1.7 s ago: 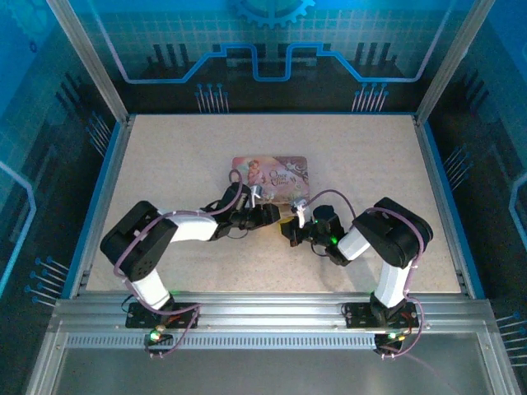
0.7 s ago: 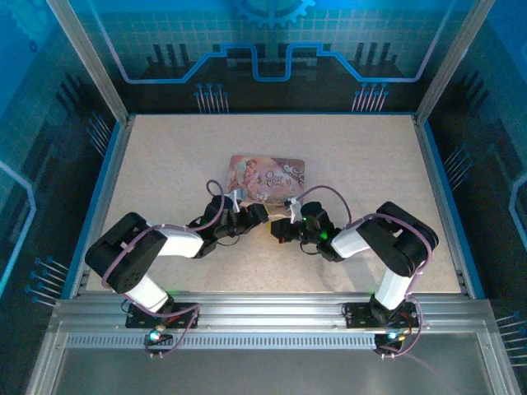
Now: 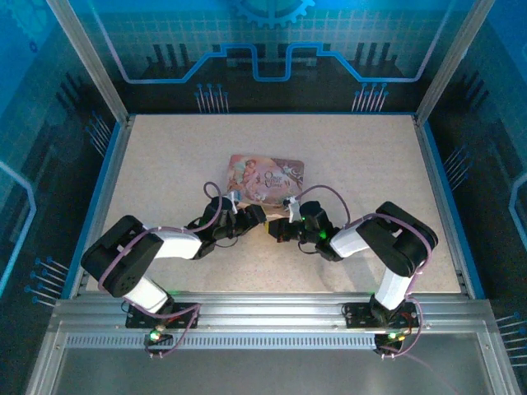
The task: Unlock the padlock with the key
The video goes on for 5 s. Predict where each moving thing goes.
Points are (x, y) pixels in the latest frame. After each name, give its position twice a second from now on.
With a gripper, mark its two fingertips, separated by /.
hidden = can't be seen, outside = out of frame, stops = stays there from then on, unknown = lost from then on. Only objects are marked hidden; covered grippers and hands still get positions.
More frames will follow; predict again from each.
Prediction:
robot's left gripper: (257, 219)/(265, 213) (260, 218)/(265, 214) (261, 216)/(264, 214) (262, 215)/(264, 214) stops
robot's right gripper: (266, 225)/(266, 225) (265, 225)/(265, 225) (265, 224)/(265, 224) (263, 227)/(267, 227) (272, 220)/(282, 214) (268, 234)/(275, 216) (267, 232)/(270, 221) (269, 225)/(271, 217) stops

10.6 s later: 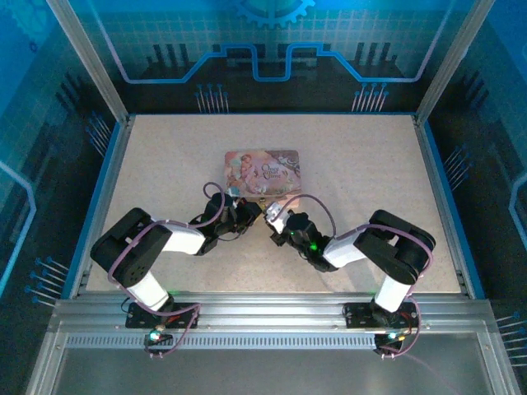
robot's left gripper: (263, 210)/(263, 210) (262, 209)/(262, 209) (261, 210)/(261, 210) (258, 211)/(258, 210) (258, 211)/(258, 211) (258, 211)/(258, 211) (258, 211)/(258, 211) (258, 210)/(258, 210) (256, 211)/(257, 210) (251, 213)/(257, 206) (221, 208)/(234, 194)
robot's right gripper: (268, 216)/(269, 216) (267, 215)/(267, 215) (262, 229)/(270, 219) (264, 231)/(272, 219) (259, 225)/(265, 216) (262, 223)/(266, 216) (265, 217)/(265, 217) stops

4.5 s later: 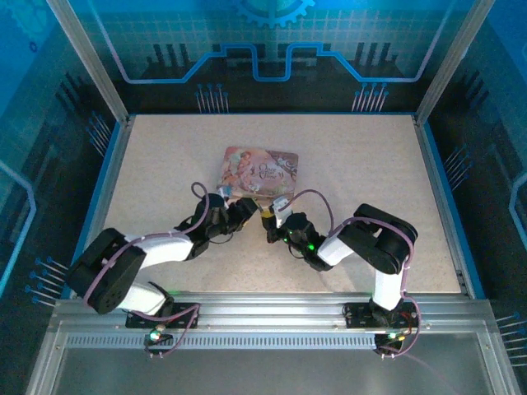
small blue padlock: (259, 207) (259, 207) (260, 205) (260, 203) (261, 202) (271, 206) (273, 207) stops
robot's left gripper: (251, 213)/(257, 206) (221, 207)/(233, 194) (210, 187)/(225, 174) (223, 180)/(236, 170) (226, 188)/(237, 180) (232, 203)/(244, 196) (226, 195)/(240, 187) (251, 180)/(265, 176) (250, 186)/(264, 182) stops
robot's right gripper: (263, 214)/(263, 214) (264, 214)/(264, 214) (264, 215)/(265, 215) (274, 213)/(284, 214) (283, 189)/(293, 190) (291, 193)/(302, 192) (279, 204)/(288, 203) (272, 204)/(280, 202) (271, 204)/(277, 202) stops

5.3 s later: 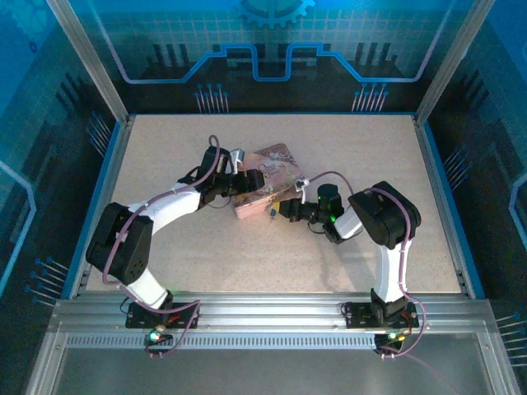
small silver key: (273, 218) (274, 216) (280, 210) (277, 212) (276, 212) (274, 212) (271, 215) stops
robot's right gripper: (275, 205)/(275, 205) (278, 203)/(278, 203) (281, 193)/(281, 193) (279, 199)/(286, 199) (271, 198)/(277, 195) (267, 200)/(273, 198) (269, 202)/(273, 201) (271, 206)/(274, 205) (274, 206)/(274, 206) (277, 205)/(277, 205) (280, 202)/(280, 202)

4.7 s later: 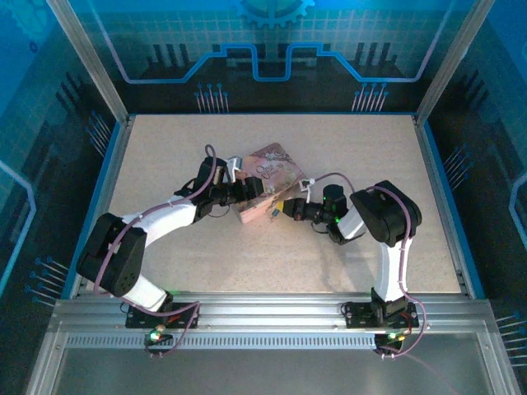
small blue padlock: (276, 211) (279, 209) (282, 208) (285, 207) (290, 205) (294, 204) (299, 202) (301, 226) (297, 244) (292, 249) (291, 249)
small silver key: (272, 219) (274, 217) (277, 216) (281, 214) (285, 211) (289, 209) (293, 207) (297, 233) (297, 253) (293, 257) (291, 256)
robot's left gripper: (248, 191)/(262, 187) (249, 191)/(263, 188) (251, 191)/(264, 188) (252, 190)/(265, 187) (251, 190)/(265, 187) (252, 190)/(265, 187) (252, 189)/(265, 186) (229, 183)/(248, 178) (219, 190)/(240, 185) (215, 191)/(237, 186) (177, 195)/(203, 186)
robot's right gripper: (278, 204)/(278, 204) (281, 202)/(281, 202) (288, 201)/(288, 201) (289, 201)/(289, 201) (288, 201)/(289, 201) (292, 201)/(292, 201) (303, 196)/(303, 196) (308, 202)/(308, 202) (298, 242)/(298, 242) (294, 236)/(302, 234) (333, 193)/(361, 188)

